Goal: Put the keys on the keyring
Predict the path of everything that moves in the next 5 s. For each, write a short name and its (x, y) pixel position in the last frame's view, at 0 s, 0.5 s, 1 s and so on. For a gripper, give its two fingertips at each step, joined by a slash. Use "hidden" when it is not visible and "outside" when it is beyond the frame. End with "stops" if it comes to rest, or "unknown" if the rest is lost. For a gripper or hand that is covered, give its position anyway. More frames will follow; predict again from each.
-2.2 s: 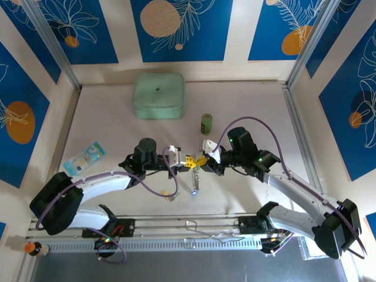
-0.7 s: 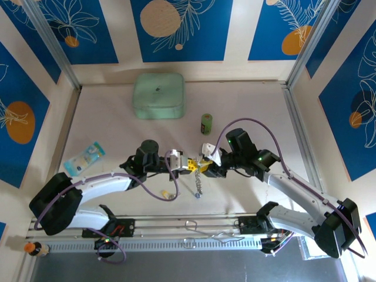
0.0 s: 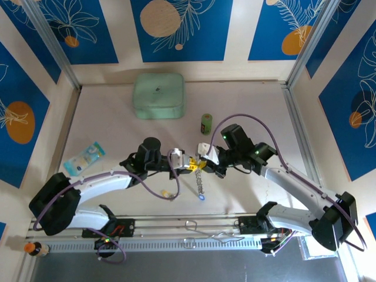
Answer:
metal keyring disc: (199, 175) (197, 175) (197, 176) (193, 175) (194, 175) (194, 176) (192, 177) (194, 177) (196, 175) stops
key with blue tag: (201, 197) (199, 196) (197, 196) (190, 196) (190, 196) (193, 194) (193, 195) (189, 196) (194, 197) (199, 197) (199, 195)
robot's right gripper: (200, 167)/(200, 167) (202, 168)/(203, 161) (201, 169)/(202, 162) (199, 171)/(199, 166) (202, 169)/(203, 165) (202, 168)/(202, 168) (201, 170)/(201, 168) (201, 171)/(202, 166) (200, 176)/(202, 166) (198, 172)/(200, 164) (200, 169)/(200, 168)

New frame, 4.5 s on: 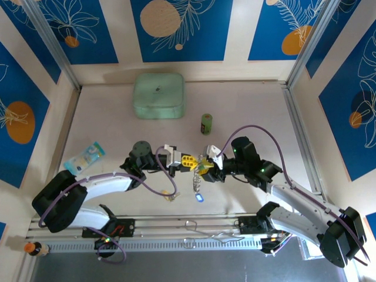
metal keyring disc: (198, 174) (197, 173) (197, 173) (196, 172) (195, 173) (198, 171) (201, 169) (185, 161) (179, 157) (190, 160) (199, 163)
key with blue tag: (199, 197) (199, 195) (198, 193) (199, 192) (191, 192) (199, 190) (211, 186) (190, 181) (179, 178) (184, 178) (187, 179)
key with green tag: (201, 167) (200, 166) (200, 166) (201, 167) (200, 166) (200, 164) (201, 160) (191, 150) (192, 148) (208, 158) (222, 165)
key with pale teal tag: hidden hidden hidden hidden hidden hidden hidden hidden (172, 149) (184, 146) (194, 145)
robot's left gripper: (197, 163)/(197, 163) (197, 162)/(197, 162) (195, 162)/(195, 162) (195, 162)/(195, 162) (195, 163)/(195, 163) (195, 164)/(195, 164) (189, 142)/(194, 157) (144, 115)/(162, 123) (133, 120)/(151, 122) (141, 124)/(157, 126) (143, 124)/(160, 127)
robot's right gripper: (198, 172)/(200, 164) (200, 169)/(200, 168) (200, 165)/(200, 165) (201, 169)/(201, 168) (198, 168)/(198, 168) (202, 165)/(202, 164) (201, 158)/(201, 157) (176, 149)/(176, 148) (198, 148)/(198, 147) (221, 162)/(221, 161) (228, 167)/(231, 160)

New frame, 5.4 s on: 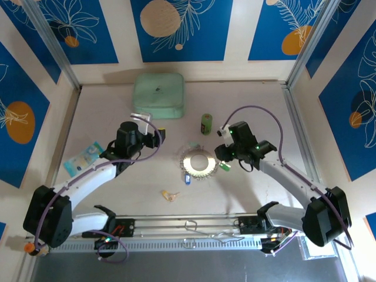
robot's left gripper: (146, 125)/(162, 129) (157, 128)/(170, 132) (160, 129)/(173, 134) stops
robot's right gripper: (219, 152)/(225, 149) (215, 169)/(219, 170) (216, 171)/(220, 172) (216, 170)/(218, 170) (214, 167)/(216, 168) (213, 170)/(219, 171) (211, 173)/(215, 173) (211, 171)/(213, 172) (212, 171)/(215, 172) (213, 169)/(216, 170) (215, 169)/(217, 169)

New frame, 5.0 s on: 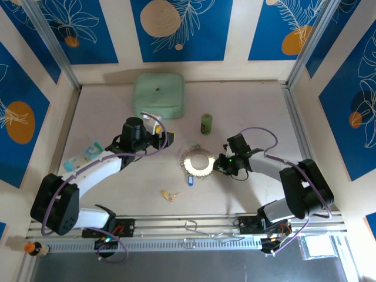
metal keyring disc: (199, 162) (199, 162) (199, 163) (195, 160) (190, 157) (186, 154) (184, 151) (184, 151) (187, 154) (190, 151) (187, 158)
key with blue tag: (190, 180) (190, 180) (190, 180) (187, 177) (184, 171) (181, 167) (177, 165) (176, 163) (178, 165) hidden hidden
key with green tag: hidden hidden hidden hidden hidden hidden hidden (200, 158) (198, 152) (199, 149) (199, 153)
key with pale teal tag: (193, 144) (193, 144) (193, 144) (192, 144) (191, 143) (191, 143) hidden hidden hidden hidden (196, 172)
robot's left gripper: (160, 128)/(172, 133) (160, 129)/(172, 134) (160, 129)/(173, 134) (160, 128)/(173, 134) (165, 129)/(174, 136) (184, 143)/(184, 149) (189, 149)/(188, 155) (190, 150)/(189, 153) (190, 149)/(190, 149) (189, 140)/(189, 140) (186, 151)/(186, 151)
robot's right gripper: (215, 169)/(217, 169) (214, 168)/(216, 169) (214, 170)/(215, 170) (211, 163)/(211, 163) (203, 152)/(203, 152) (195, 147)/(195, 147) (192, 147)/(193, 147) (190, 149)/(191, 149) (193, 146)/(197, 142) (200, 150)/(203, 144) (198, 156)/(199, 150)

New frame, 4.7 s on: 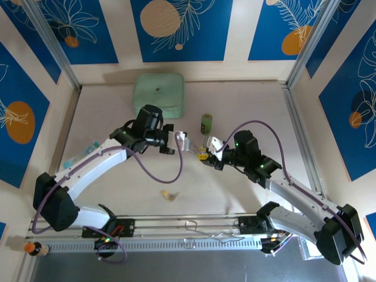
metal keyring disc: (192, 147) (184, 165) (185, 162) (186, 165) (186, 165) (185, 166) (184, 167) (184, 165) stops
key with blue tag: hidden hidden (183, 178) (183, 184) (183, 186) (183, 188) (181, 187) (181, 184) stops
key with green tag: (200, 149) (198, 155) (192, 159) (191, 159) (191, 157) (191, 156) (189, 156) (188, 155) (187, 155) stops
key with pale teal tag: hidden (196, 172) hidden hidden hidden (177, 171) (178, 171) (181, 170) hidden hidden hidden
robot's left gripper: (188, 142)/(188, 142) (186, 151)/(186, 151) (187, 154)/(187, 154) (187, 155)/(187, 155) (181, 140)/(182, 151) (184, 147)/(184, 155) (185, 149)/(184, 155) (183, 150)/(183, 155) (183, 153)/(183, 153) (183, 154)/(183, 154) (184, 157)/(184, 157)
robot's right gripper: (198, 155)/(200, 149) (196, 158)/(198, 152) (191, 159)/(192, 153) (190, 155)/(190, 155) (193, 154)/(193, 153) (191, 154)/(191, 153) (187, 155)/(187, 155) (186, 154)/(186, 154) (185, 156)/(186, 150) (189, 155)/(190, 149) (187, 157)/(187, 155)

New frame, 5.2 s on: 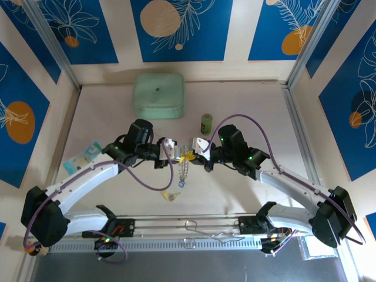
metal keyring disc: (184, 164) (193, 164) (190, 167) (182, 160) (175, 153) (168, 147) (166, 145) (165, 144) (165, 143) (164, 141) (162, 140)
key with blue tag: (182, 184) (200, 182) (191, 187) (188, 177) (185, 166) (180, 158) (173, 162) (173, 160) (173, 157) stops
key with pale teal tag: hidden hidden (187, 169) hidden hidden hidden (167, 144) hidden hidden hidden hidden
robot's left gripper: (184, 157)/(184, 158) (185, 153)/(185, 159) (188, 153)/(188, 156) (184, 150)/(184, 150) (170, 137)/(170, 137) (163, 136)/(163, 136) (163, 135)/(163, 135) (163, 135)/(163, 135) (162, 135)/(162, 135) (158, 131)/(158, 131) (156, 130)/(156, 130)
robot's right gripper: (187, 156)/(187, 156) (190, 155)/(190, 155) (189, 155)/(189, 155) (193, 156)/(196, 146) (183, 188)/(185, 179) (173, 206)/(174, 196) (168, 204)/(170, 195) (169, 196)/(174, 190) (171, 199)/(177, 196) (168, 200)/(173, 197) (168, 199)/(171, 197)

